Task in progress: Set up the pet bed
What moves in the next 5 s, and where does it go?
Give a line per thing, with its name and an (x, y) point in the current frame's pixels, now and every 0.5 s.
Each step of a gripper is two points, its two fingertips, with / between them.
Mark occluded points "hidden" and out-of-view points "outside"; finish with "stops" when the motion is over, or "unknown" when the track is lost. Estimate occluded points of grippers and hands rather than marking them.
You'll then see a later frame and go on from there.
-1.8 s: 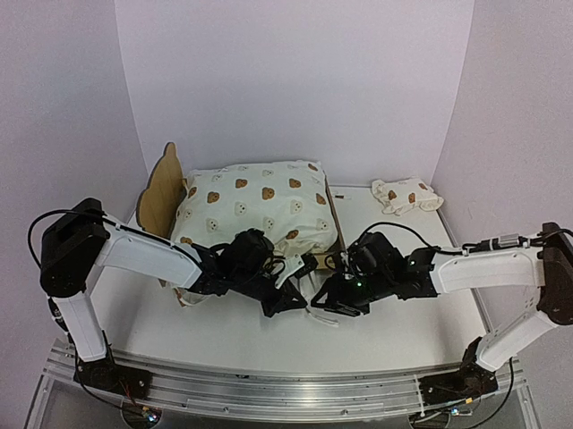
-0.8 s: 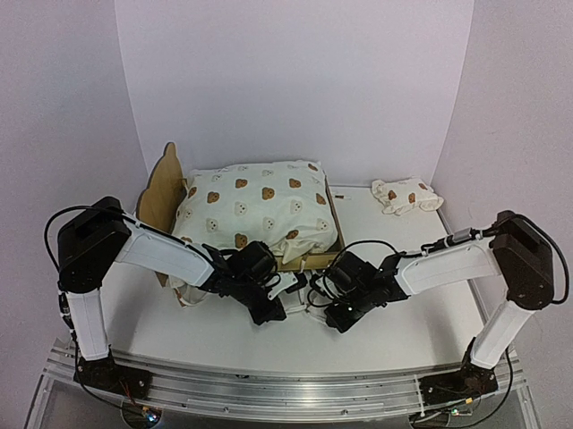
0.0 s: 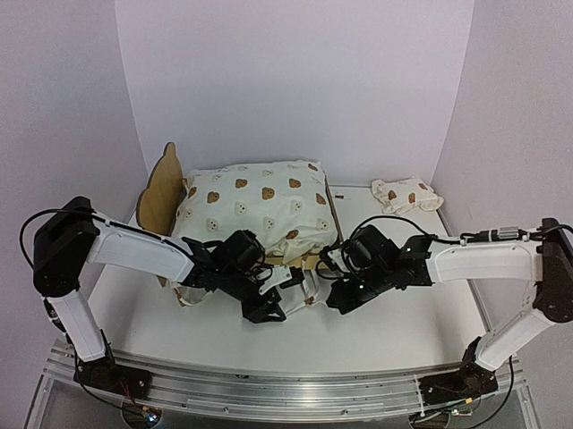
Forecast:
robot's left gripper: (279, 301)/(284, 319) (283, 283)/(298, 291) (297, 278)/(308, 280) (303, 282)/(303, 282) (294, 283)/(294, 283) (287, 289)/(291, 295) (258, 261)/(262, 269) (278, 264)/(279, 274) (281, 266)/(281, 275) (282, 268)/(282, 268) (282, 267)/(282, 268)
robot's right gripper: (328, 304)/(328, 304) (322, 294)/(322, 294) (321, 297)/(321, 297) (323, 293)/(323, 293) (305, 274)/(305, 274) (292, 275)/(292, 275) (289, 275)/(289, 275) (288, 272)/(288, 272) (288, 270)/(288, 270) (293, 274)/(300, 274) (284, 302)/(303, 298)

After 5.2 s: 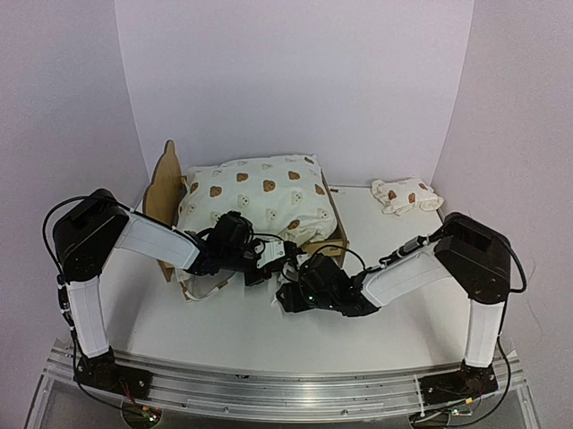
large cream bear-print cushion with ties: (253, 209) (253, 209) (253, 209) (255, 209) (256, 209) (256, 209) (256, 210) (256, 210) (257, 209) (261, 210) (266, 216)
robot's left gripper: (282, 267)/(282, 268) (282, 267)/(282, 267) (285, 259)/(285, 259) (283, 307)/(283, 307) (282, 288)/(270, 325) (224, 258)/(231, 293) (156, 224)/(171, 239) (176, 252)/(187, 279) (182, 251)/(188, 272) (183, 249)/(183, 249) (178, 244)/(178, 245)
robot's right gripper: (278, 295)/(296, 292) (278, 291)/(282, 291) (363, 246)/(363, 246) (379, 223)/(379, 223) (379, 246)/(401, 249) (367, 225)/(386, 228) (252, 230)/(274, 227) (302, 237)/(322, 234) (318, 237)/(318, 237) (326, 237)/(326, 237) (330, 248)/(331, 248)

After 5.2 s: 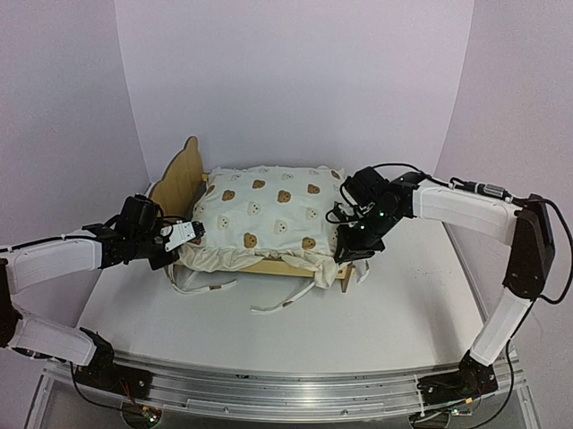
wooden pet bed frame: (250, 220) (250, 220) (251, 219) (257, 218) (266, 216) stops
robot's left gripper: (177, 244)/(177, 244) (173, 240)/(173, 240) (169, 212)/(169, 212) (183, 240)/(184, 241) (189, 222)/(198, 241) (157, 215)/(176, 218) (147, 231)/(166, 226) (148, 230)/(166, 225) (160, 231)/(171, 228) (187, 255)/(196, 255) (200, 282)/(212, 286)
robot's right gripper: (337, 260)/(344, 259) (352, 248)/(370, 246) (345, 258)/(359, 256) (361, 248)/(368, 248) (367, 224)/(383, 222) (229, 271)/(241, 260) (195, 292)/(205, 282) (196, 285)/(196, 285) (187, 226)/(187, 226) (214, 208)/(214, 208) (238, 191)/(238, 191)

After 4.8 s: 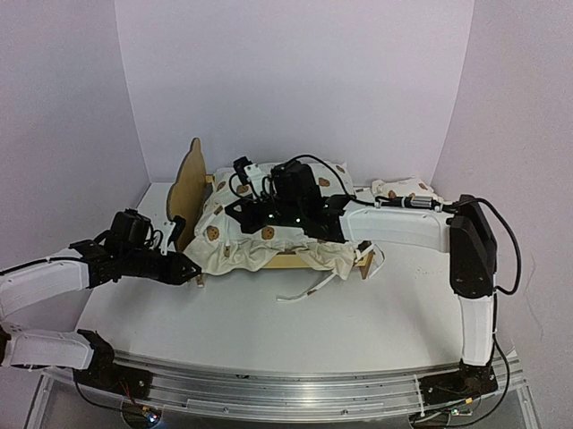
large cream bear-print cushion with ties: (278, 216) (279, 216) (281, 214) (283, 213) (285, 210) stops
robot's left gripper: (191, 269)/(200, 271) (198, 273)/(210, 278) (200, 258)/(211, 264) (215, 253)/(215, 253) (213, 210)/(213, 210) (204, 189)/(204, 189) (211, 179)/(211, 179) (211, 193)/(212, 193) (216, 202)/(217, 202) (222, 211)/(222, 211) (223, 201)/(223, 201)
robot's right gripper: (228, 209)/(228, 209) (240, 194)/(240, 194) (247, 188)/(247, 188) (247, 192)/(247, 192) (251, 191)/(251, 191) (252, 196)/(252, 196) (252, 196)/(252, 196) (253, 199)/(253, 199) (253, 199)/(253, 199) (253, 201)/(253, 201) (256, 208)/(256, 208)

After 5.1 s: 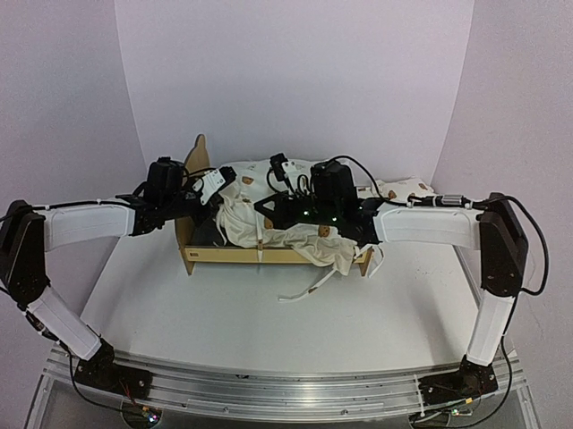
robot's left gripper: (224, 198)/(224, 198) (228, 223)/(228, 223) (225, 219)/(225, 219) (222, 197)/(231, 213) (216, 217)/(219, 233) (213, 233)/(214, 239) (227, 212)/(227, 212) (232, 203)/(232, 203) (233, 203)/(233, 203) (228, 193)/(237, 210) (225, 232)/(235, 241)
robot's right gripper: (257, 206)/(257, 206) (258, 248)/(259, 248) (262, 246)/(275, 235) (263, 262)/(272, 247) (268, 255)/(273, 248) (264, 250)/(271, 244) (246, 223)/(256, 221) (244, 220)/(255, 217) (237, 220)/(244, 220) (251, 225)/(251, 225) (254, 220)/(254, 220)

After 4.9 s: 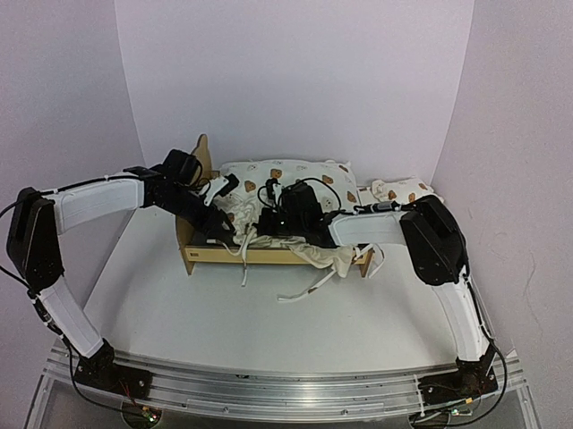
robot's left gripper: (223, 222)/(234, 231) (234, 240)/(237, 255) (237, 249)/(237, 251) (237, 215)/(237, 215) (241, 220)/(241, 220) (236, 227)/(236, 227) (234, 216)/(234, 216) (230, 242)/(230, 242) (228, 240)/(233, 244) (220, 233)/(228, 246) (217, 252)/(218, 268)
robot's right gripper: (254, 220)/(254, 220) (255, 220)/(255, 220) (256, 221)/(256, 221) (256, 220)/(256, 220) (257, 220)/(257, 220) (257, 220)/(257, 220) (257, 221)/(257, 221) (258, 221)/(258, 221) (256, 223)/(256, 223) (246, 249)/(256, 245) (267, 271)/(278, 267)

